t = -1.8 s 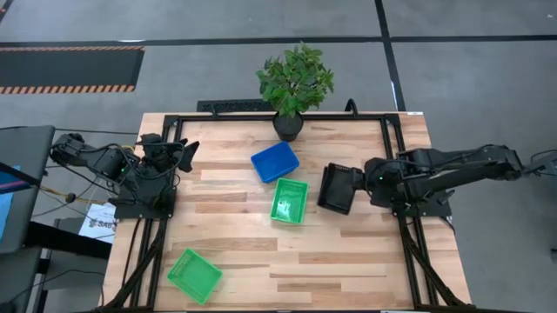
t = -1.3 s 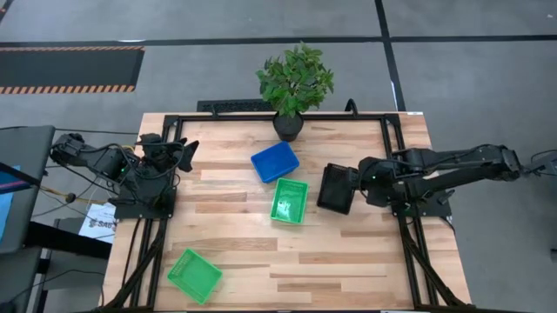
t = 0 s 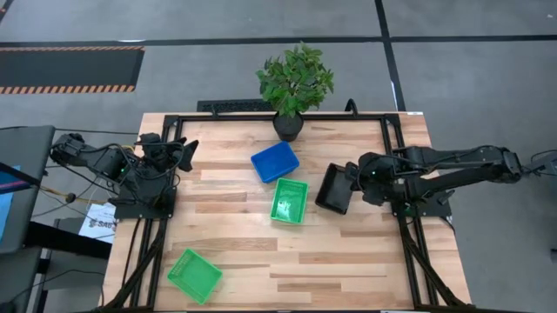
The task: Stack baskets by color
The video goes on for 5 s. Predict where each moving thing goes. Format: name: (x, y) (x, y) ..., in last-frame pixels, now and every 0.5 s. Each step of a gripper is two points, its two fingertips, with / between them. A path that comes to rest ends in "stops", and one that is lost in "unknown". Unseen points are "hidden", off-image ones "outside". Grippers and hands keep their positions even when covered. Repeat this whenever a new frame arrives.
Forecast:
robot's left gripper: (187, 139)/(198, 141) (187, 139)/(198, 141) (188, 140)/(197, 140) (185, 135)/(194, 133) (183, 133)/(194, 132) (175, 126)/(187, 126) (171, 124)/(183, 124) (174, 127)/(186, 128) (196, 171)/(203, 181) (188, 228)/(192, 239) (179, 258)/(181, 271)
robot's right gripper: (352, 190)/(349, 188) (353, 190)/(344, 182) (357, 177)/(361, 167) (368, 175)/(378, 174) (349, 183)/(361, 182) (348, 187)/(356, 186) (351, 187)/(353, 187) (346, 184)/(355, 183) (331, 180)/(341, 178) stops

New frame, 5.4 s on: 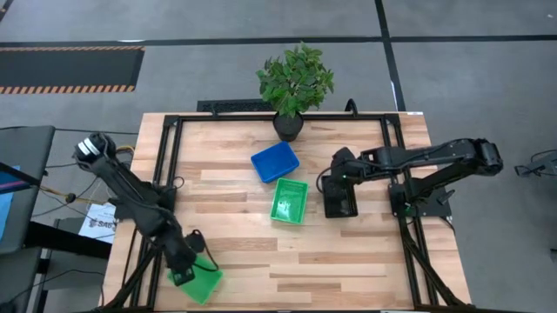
green plastic basket: (195, 276) (221, 253) (246, 230) (248, 229) (250, 228) (251, 228) (251, 228) (251, 228) (251, 228) (251, 228) (249, 223)
robot's left gripper: (185, 272)/(186, 275) (204, 267)/(204, 267) (242, 233)/(242, 233) (248, 231)/(248, 231) (229, 212)/(233, 219) (219, 191)/(223, 197) (210, 181)/(215, 188) (191, 157)/(195, 162) (187, 156)/(191, 161) stops
robot's right gripper: (330, 180)/(337, 175) (330, 179)/(337, 174) (330, 179)/(336, 174) (327, 175)/(332, 169) (296, 172)/(301, 164) (260, 187)/(261, 177) (240, 202)/(239, 190) (241, 214)/(239, 202) (244, 219)/(242, 208) (248, 217)/(246, 206) (248, 210)/(248, 200)

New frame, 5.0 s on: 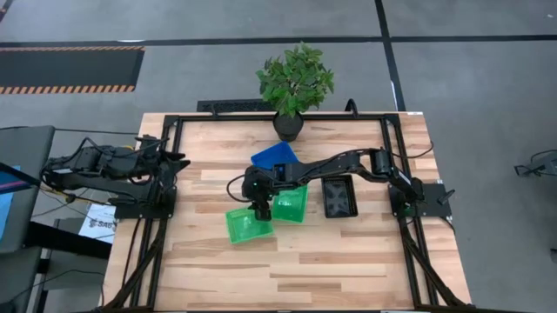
green plastic basket: (249, 223) (249, 222) (247, 228) (261, 206) (272, 193) (278, 194) (285, 195) (289, 198) stops
robot's left gripper: (186, 156)/(191, 162) (186, 155)/(190, 161) (186, 156)/(191, 162) (184, 153)/(185, 154) (170, 134)/(169, 134) (170, 133)/(169, 133) (170, 133)/(169, 133) (170, 132)/(169, 132) (171, 136)/(171, 136) (172, 136)/(173, 137) (162, 133)/(162, 142)
robot's right gripper: (248, 210)/(248, 200) (249, 210)/(249, 202) (254, 215)/(254, 215) (246, 189)/(246, 189) (296, 198)/(296, 198) (300, 201)/(301, 202) (302, 200)/(303, 200) (302, 202)/(306, 203) (296, 194)/(310, 192) (326, 171)/(334, 157) (363, 159)/(364, 143)

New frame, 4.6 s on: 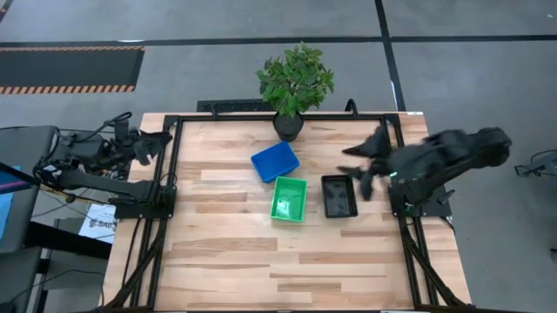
robot's left gripper: (171, 134)/(173, 137) (162, 134)/(162, 143) (201, 165)/(198, 175) (217, 176)/(216, 183) (218, 177)/(217, 184) (218, 185)/(216, 195) stops
robot's right gripper: (333, 166)/(340, 151) (367, 164)/(366, 149) (366, 176)/(364, 162) (355, 191)/(352, 177) (350, 189)/(350, 176) stops

